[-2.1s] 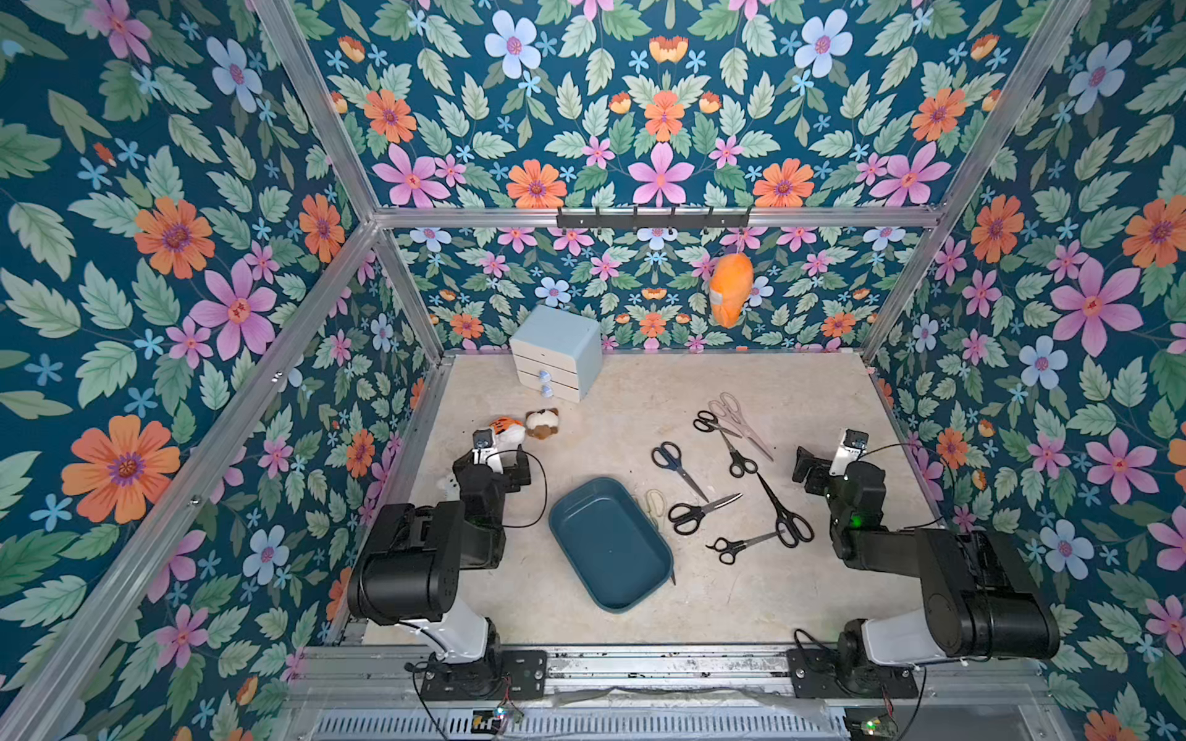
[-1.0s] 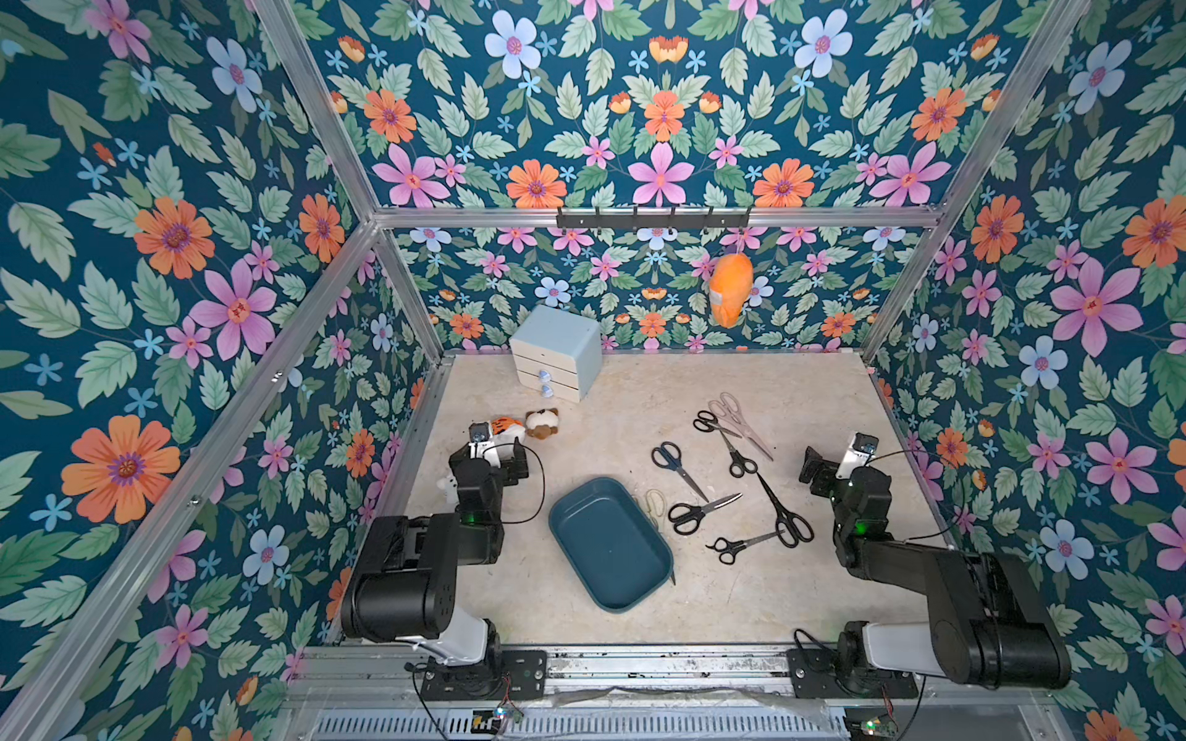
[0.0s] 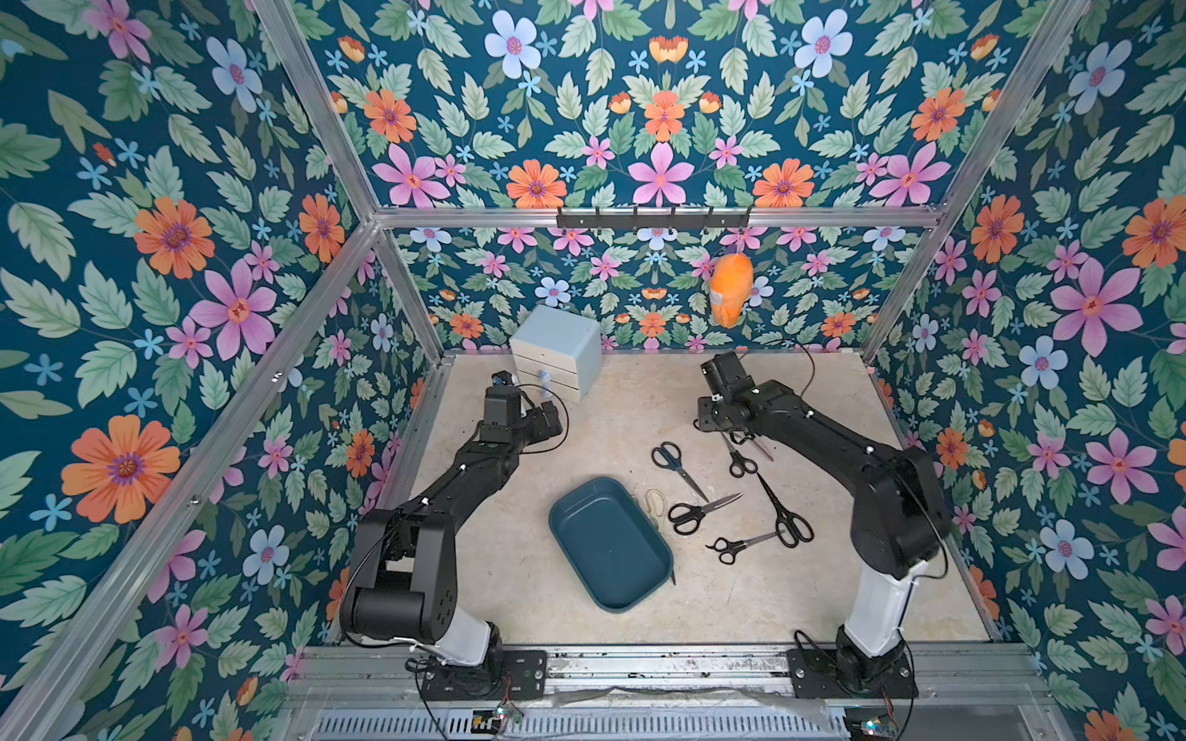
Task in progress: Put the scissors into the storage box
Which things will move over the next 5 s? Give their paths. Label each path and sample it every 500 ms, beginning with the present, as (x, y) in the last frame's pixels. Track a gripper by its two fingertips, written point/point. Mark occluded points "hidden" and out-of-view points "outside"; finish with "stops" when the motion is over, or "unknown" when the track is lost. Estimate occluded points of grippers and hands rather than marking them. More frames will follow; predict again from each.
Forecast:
blue-handled scissors: (678, 469) (678, 469) (677, 469) (674, 470) (671, 470) (669, 462) (669, 439) (669, 417) (615, 474) (610, 527) (608, 550)
right gripper: (700, 422)/(719, 428) (680, 434)/(699, 438) (667, 442)/(686, 446) (666, 446)/(681, 448) (666, 450)/(677, 451) (665, 443)/(674, 443) (665, 422)/(674, 422) (665, 400)/(674, 400) (613, 454)/(622, 454) (605, 504)/(614, 503) (598, 527)/(610, 525)

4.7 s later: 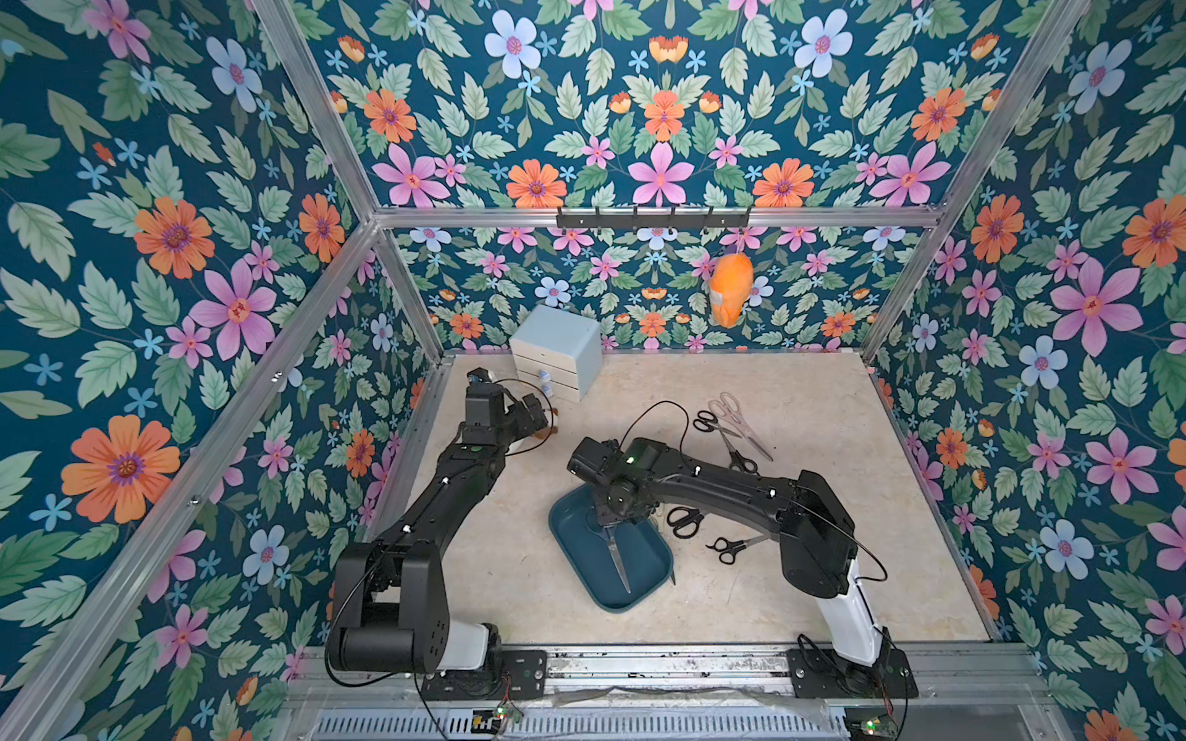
cream-handled kitchen scissors: (658, 530) (658, 530) (658, 530) (658, 530) (658, 530) (658, 530) (658, 530) (649, 530) (641, 527) (645, 508) (631, 499)
right gripper: (604, 524)/(613, 522) (593, 529)/(607, 527) (599, 512)/(618, 511) (609, 490)/(633, 490) (643, 496)/(665, 495) (647, 500)/(669, 498) (647, 500)/(669, 498) (645, 500)/(663, 498) (645, 497)/(656, 497) (645, 475)/(654, 475) (631, 466)/(640, 466)

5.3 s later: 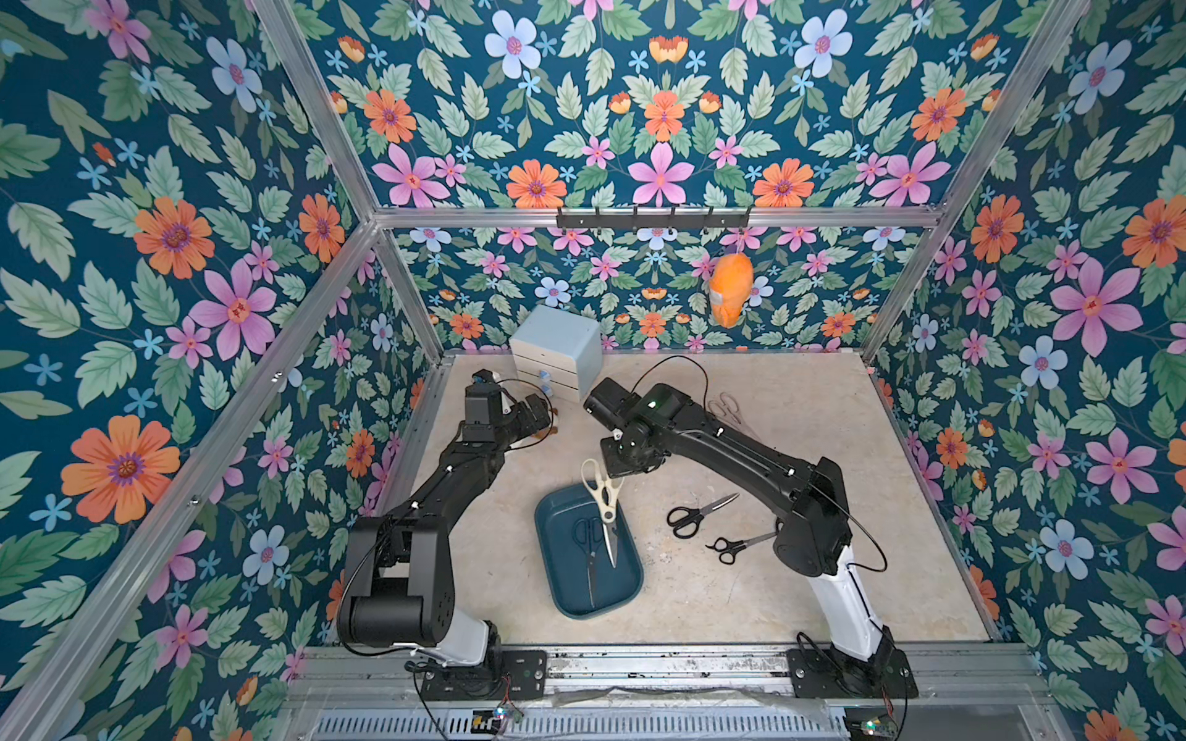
cream-handled kitchen scissors: (604, 506) (582, 545) (582, 554) (600, 535) stops
right gripper: (610, 476)/(619, 476) (586, 513)/(595, 513) (587, 522)/(597, 522) (604, 506)/(615, 506) (600, 496)/(621, 495) (628, 493)/(650, 494) (669, 519)/(691, 525) (680, 528)/(701, 539) stops

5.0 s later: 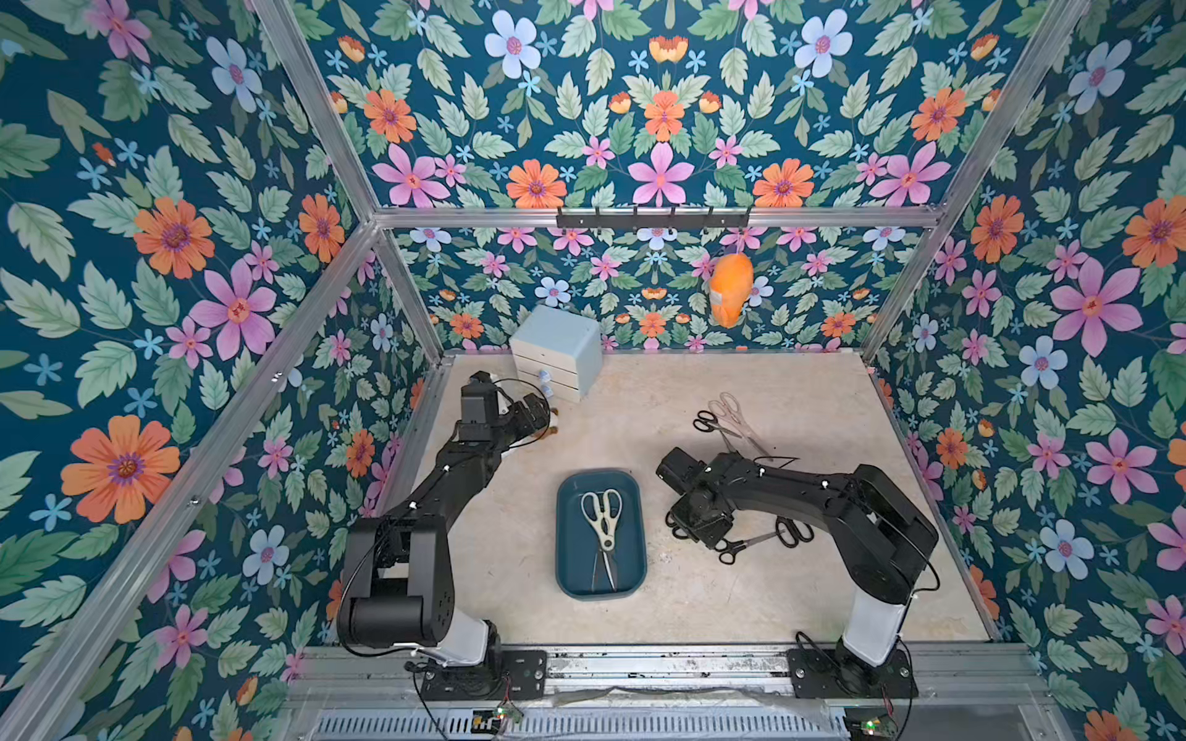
medium black-handled scissors: (697, 513) (681, 488) (642, 477) (604, 522) (594, 550) (592, 557) stops
left gripper: (543, 402)/(549, 421) (543, 402)/(549, 421) (543, 402)/(549, 421) (543, 402)/(549, 421) (543, 402)/(549, 421) (543, 402)/(549, 421) (549, 403)/(554, 422) (559, 404)/(563, 424) (566, 404)/(569, 424) stops
right gripper: (689, 530)/(697, 535) (674, 508)/(682, 514) (641, 498)/(648, 503) (606, 544)/(615, 548) (601, 566)/(612, 568) (592, 549)/(609, 553) (613, 525)/(634, 528) (661, 510)/(683, 510) (685, 524)/(706, 526) (710, 539)/(729, 542) (712, 543)/(730, 547)

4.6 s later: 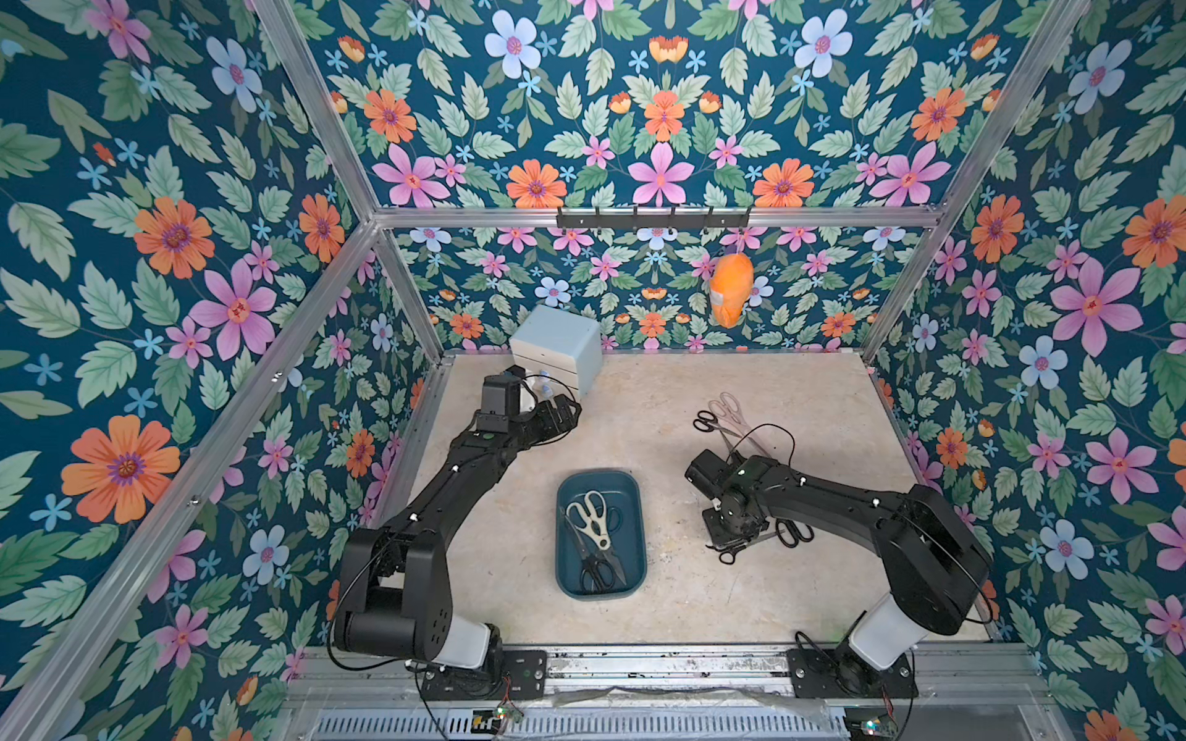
slim black barber scissors: (739, 545) (739, 545) (739, 545) (738, 546) (734, 544) (729, 541) (712, 520) (708, 513) stops
right gripper: (713, 541)/(732, 545) (712, 543)/(730, 547) (713, 544)/(727, 548) (714, 541)/(724, 545) (710, 533)/(719, 536) (705, 524)/(714, 528) (692, 503)/(701, 504) (688, 497)/(698, 497) (684, 491)/(695, 489) stops

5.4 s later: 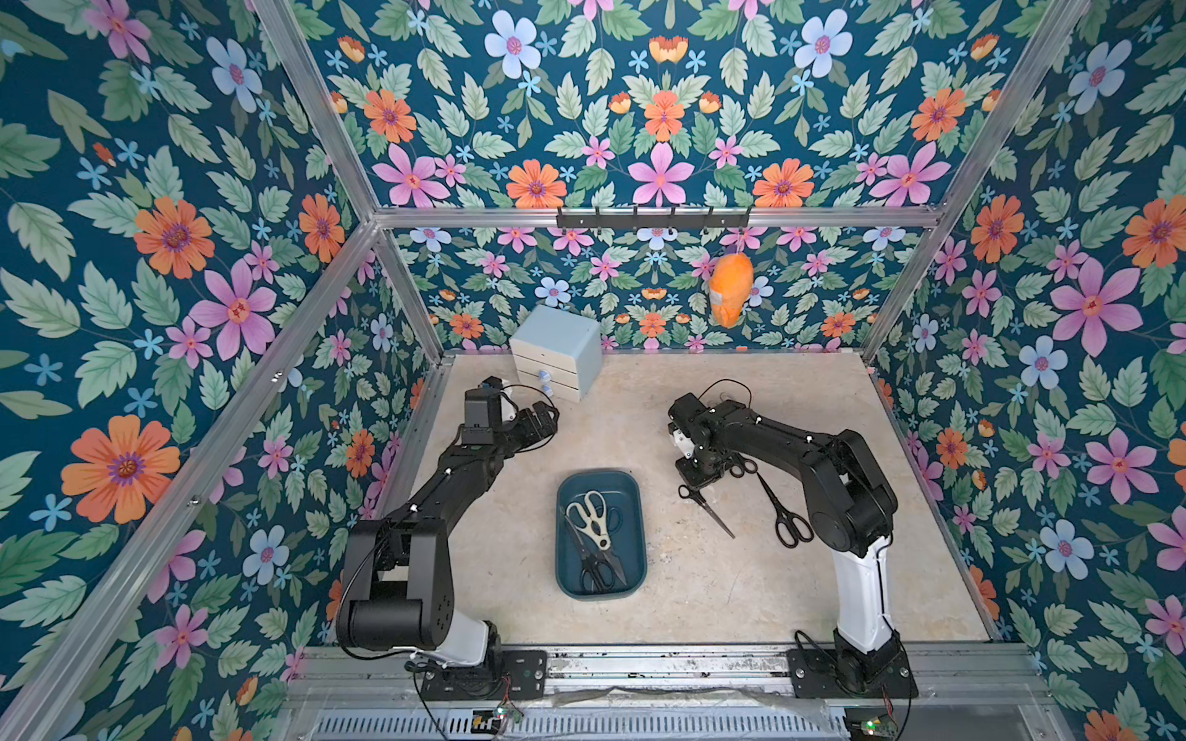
left gripper: (550, 409)/(556, 430) (550, 409)/(556, 430) (550, 413)/(556, 433) (547, 411)/(553, 431) (559, 409)/(563, 430) (579, 409)/(581, 431) (595, 410)/(595, 432) (593, 411)/(593, 433) (592, 411)/(592, 433) (587, 411)/(589, 433) (578, 406)/(580, 428)

